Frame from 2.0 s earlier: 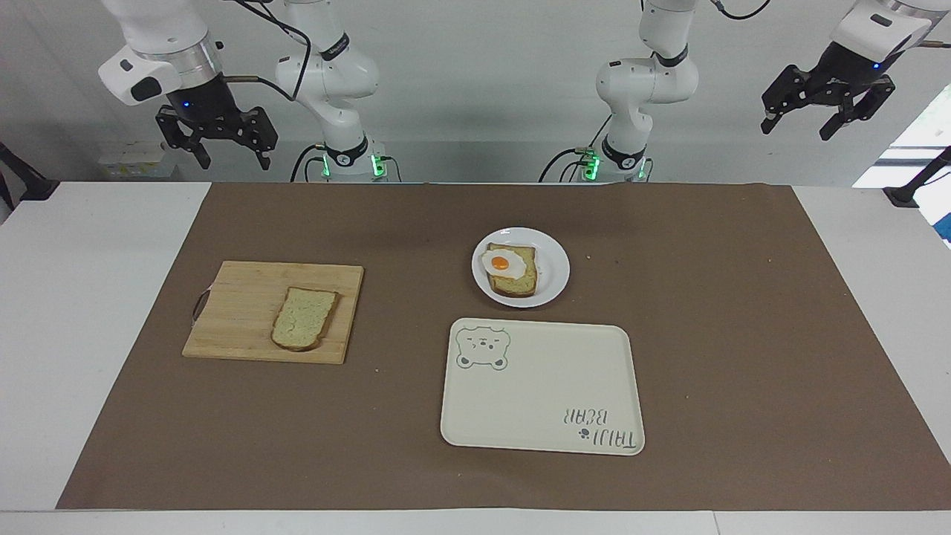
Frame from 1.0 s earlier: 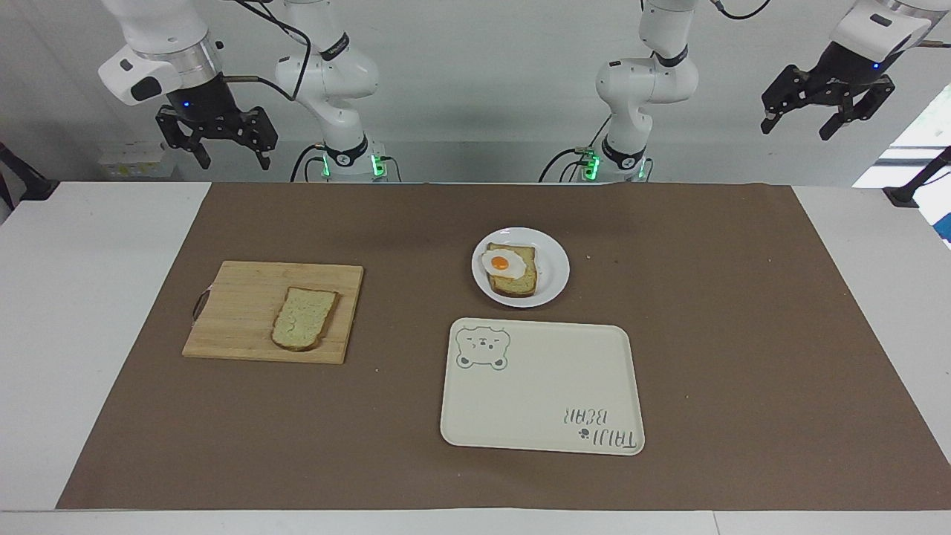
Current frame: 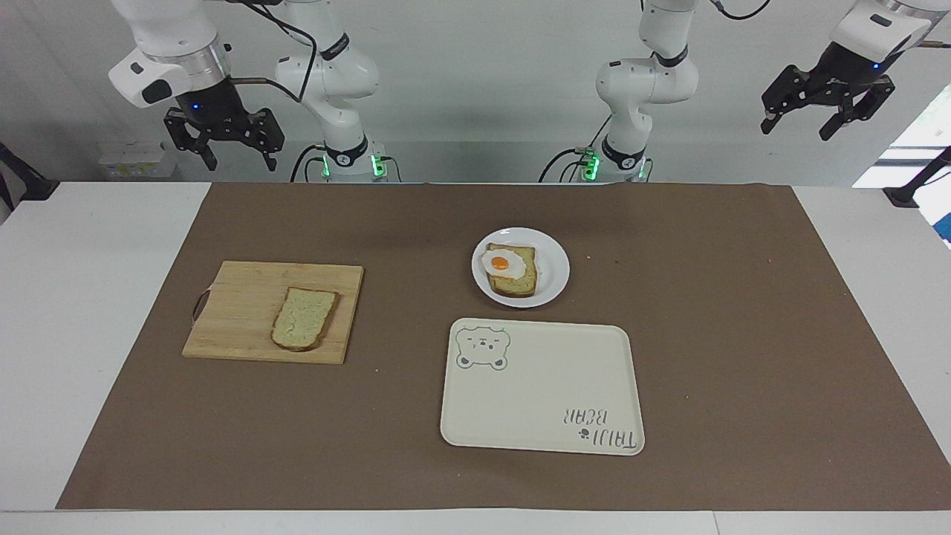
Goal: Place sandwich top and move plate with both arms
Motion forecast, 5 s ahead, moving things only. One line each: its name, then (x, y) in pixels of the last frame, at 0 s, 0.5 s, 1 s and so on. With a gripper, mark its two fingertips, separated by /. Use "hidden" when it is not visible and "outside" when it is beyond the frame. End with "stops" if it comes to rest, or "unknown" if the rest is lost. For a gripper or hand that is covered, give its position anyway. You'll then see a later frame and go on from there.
left gripper: (212, 169)/(273, 171) (212, 169)/(273, 171) (210, 171)/(270, 172) (210, 171)/(269, 172) (218, 180)/(276, 181) (223, 191)/(281, 190) (234, 250)/(288, 248) (242, 310)/(290, 312) (239, 312)/(287, 315) (242, 314)/(289, 317) (247, 318)/(294, 321)

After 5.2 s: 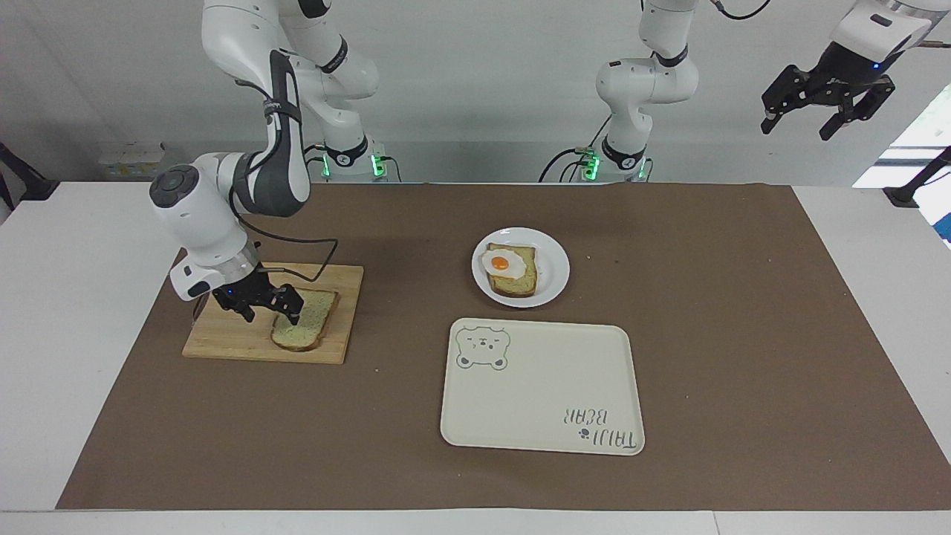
plain bread slice: (305, 318) (305, 318) (305, 318) (305, 318) (306, 319) (310, 322) (312, 320) (359, 301) (426, 282) (469, 270) (500, 265)
left gripper: (250, 320)/(296, 322) (255, 321)/(299, 324) (266, 324)/(306, 327) (265, 324)/(302, 325) (274, 326)/(295, 326) (285, 328)/(292, 325) (288, 324)/(293, 320) (337, 306)/(341, 301) (406, 288)/(412, 281) (450, 276)/(456, 269) (482, 270)/(488, 263)

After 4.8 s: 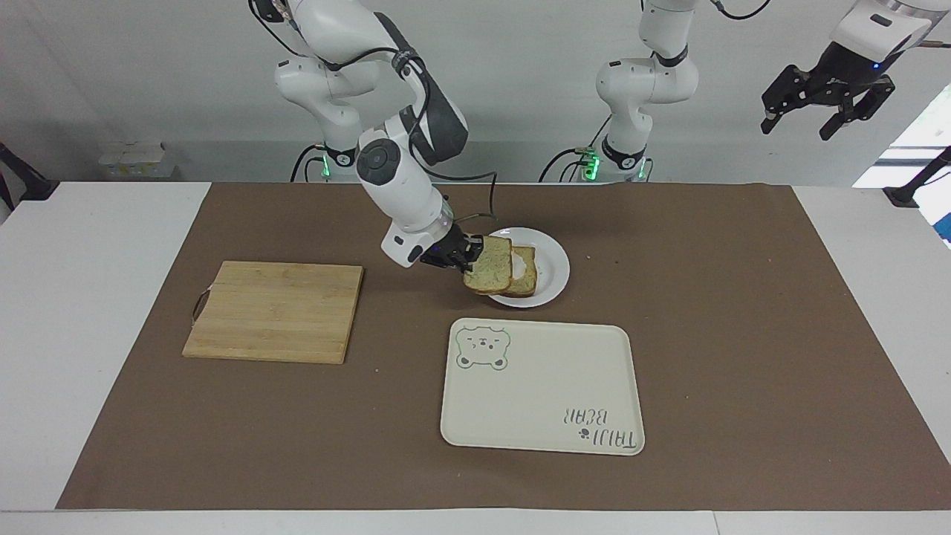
plain bread slice: (487, 265) (516, 265) stops
left gripper: (468, 270)/(474, 263) (499, 271)/(505, 263) (505, 272)/(513, 265) (495, 276)/(516, 269) (408, 285)/(456, 278) (370, 276)/(421, 273) (347, 267)/(398, 264) (266, 231)/(318, 234) (209, 189)/(267, 194) (201, 181)/(259, 186) (202, 180)/(260, 184)
right gripper: (765, 132)/(823, 138) (765, 132)/(823, 138) (765, 132)/(823, 138) (765, 132)/(823, 138) (761, 133)/(819, 140) (767, 136)/(827, 143) (768, 139)/(827, 144) (768, 142)/(826, 145) (767, 141)/(825, 144) (758, 140)/(816, 144) (711, 150)/(760, 165)

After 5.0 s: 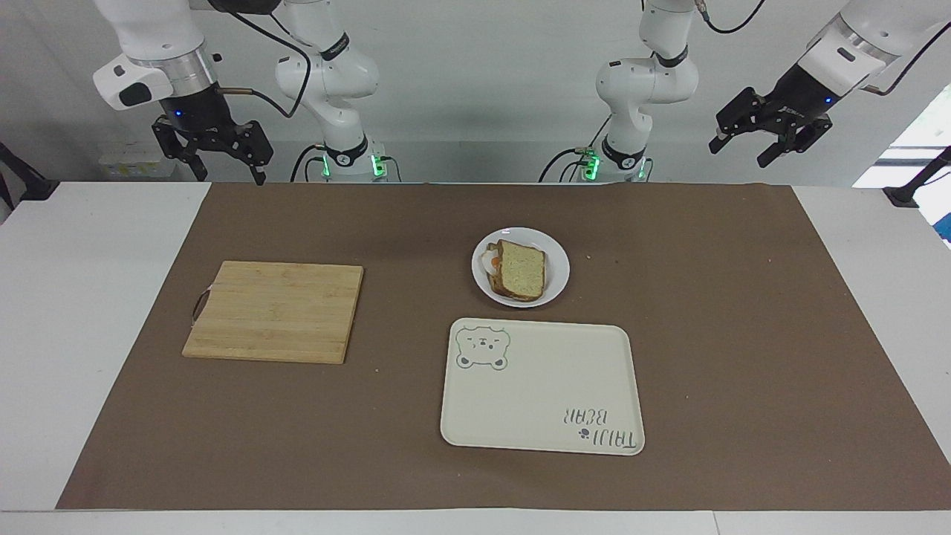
right gripper: (712, 150)/(761, 165) (679, 170)/(720, 191) (655, 187)/(693, 210) (624, 211)/(657, 234) (591, 240)/(622, 263) (559, 254)/(589, 275) (553, 260)/(581, 279) (551, 263)/(573, 277) (551, 263)/(564, 271) (551, 262)/(559, 267) (571, 266)/(578, 270)

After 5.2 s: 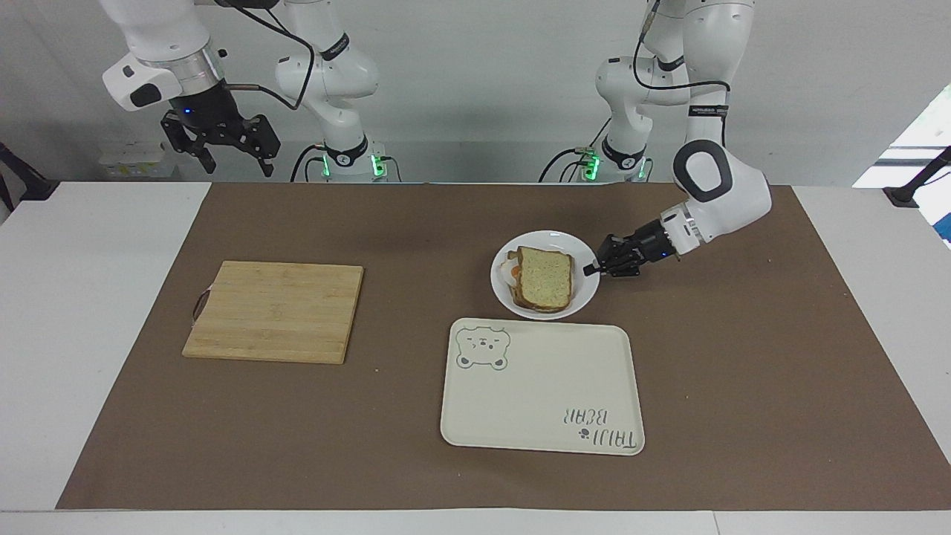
plain bread slice: (544, 278) (575, 331) (575, 373) (550, 382) (537, 383) stops
white round plate: (545, 275) (574, 327) (573, 367) (549, 375) (536, 377) stops
toast with fried egg: (535, 279) (562, 332) (561, 373) (538, 381) (525, 383) stops
right gripper: (584, 269)/(591, 273) (616, 317)/(623, 321) (616, 356)/(623, 360) (592, 365)/(599, 369) (575, 364)/(590, 372) (583, 356)/(613, 373) (623, 322)/(666, 345) (680, 271)/(736, 293) (760, 174)/(822, 189) (773, 123)/(835, 131) (768, 134)/(828, 141)

